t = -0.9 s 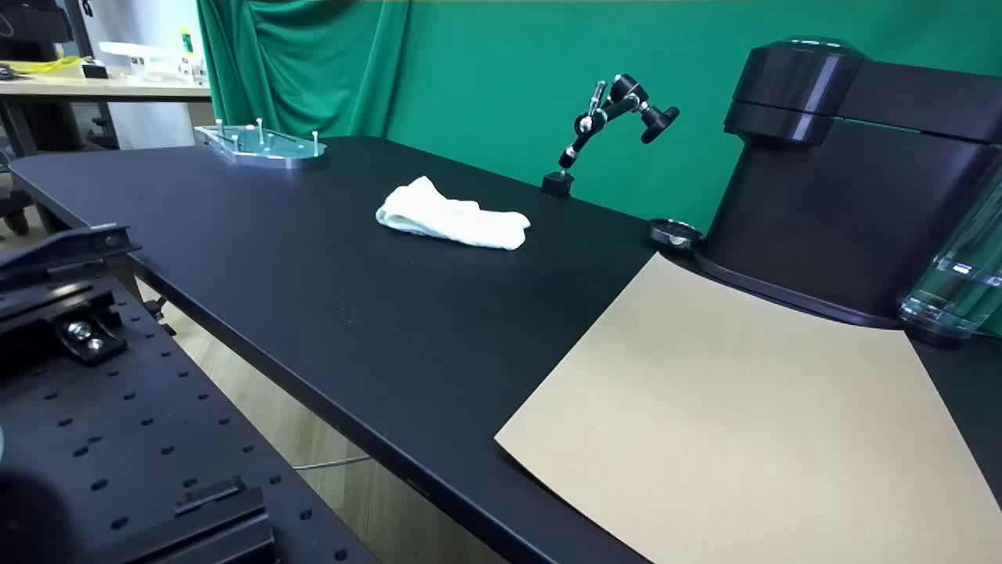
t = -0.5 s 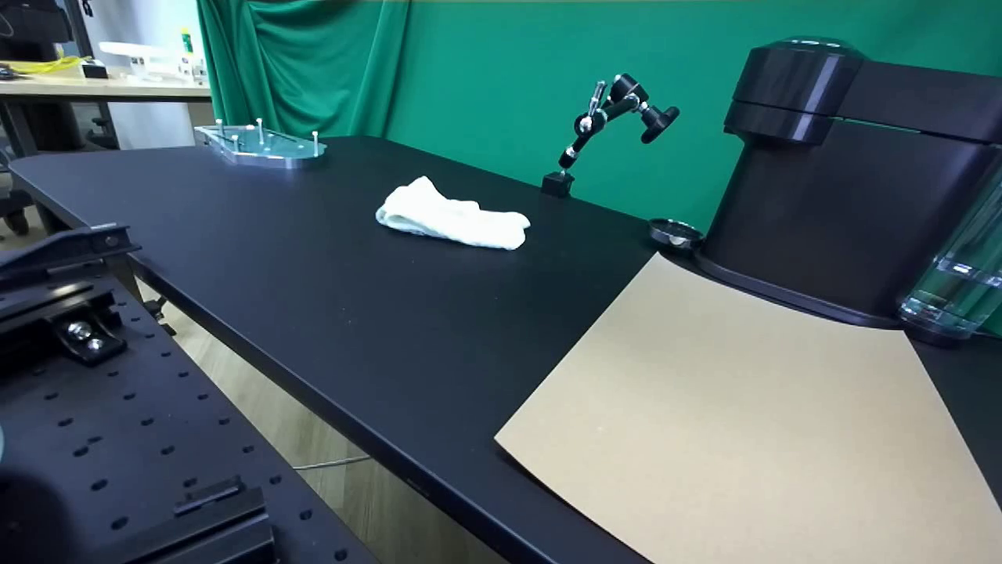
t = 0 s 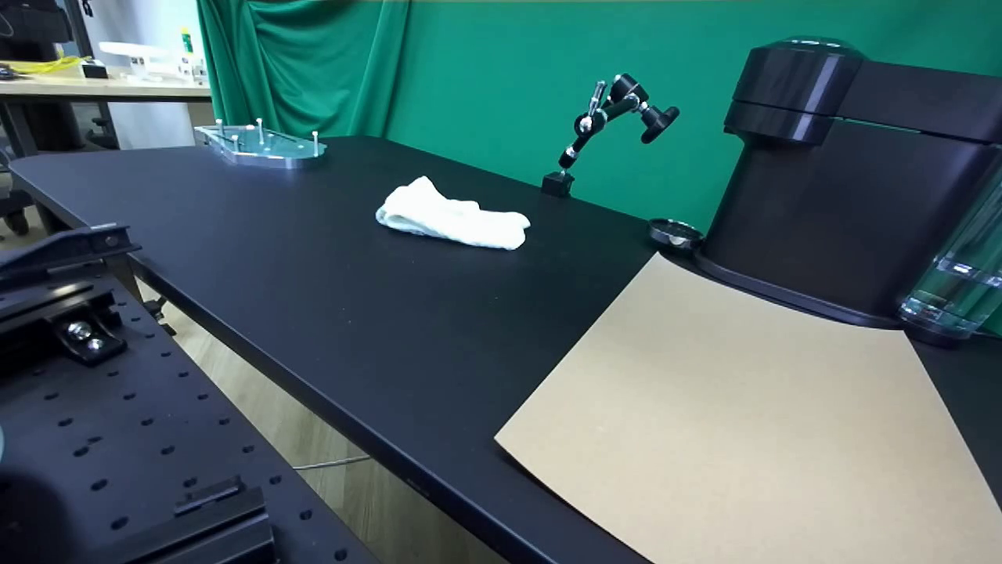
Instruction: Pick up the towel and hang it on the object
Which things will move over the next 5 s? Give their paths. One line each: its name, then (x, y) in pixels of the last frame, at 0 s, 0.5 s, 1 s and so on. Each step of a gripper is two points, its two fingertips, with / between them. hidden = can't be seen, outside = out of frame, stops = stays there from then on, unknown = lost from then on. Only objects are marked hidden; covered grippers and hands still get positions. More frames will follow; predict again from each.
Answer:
white towel: (449, 218) (449, 218) (449, 218) (449, 218) (449, 218) (449, 218) (449, 218) (451, 219) (457, 211) (486, 176) (530, 132)
gripper: outside outside (524, 48)/(445, 53) (512, 94)/(440, 101) (483, 145)/(412, 149) (463, 191)/(399, 188) (451, 215)/(399, 205) (441, 217)/(420, 212) (439, 192)/(438, 191) (483, 120)/(482, 120) (556, 25)/(555, 25)

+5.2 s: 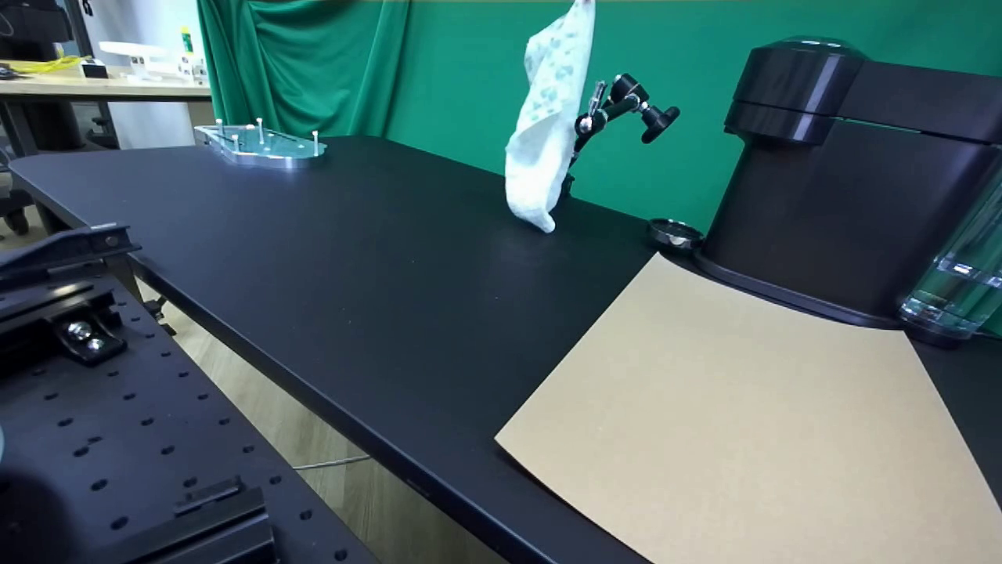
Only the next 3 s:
white towel: (549, 114) (609, 97) (615, 97) (613, 109) (606, 121) (596, 143) (587, 166)
gripper: outside outside outside (723, 34)/(721, 34) (717, 84)/(716, 84) (708, 124)/(689, 124) (705, 126)/(644, 126)

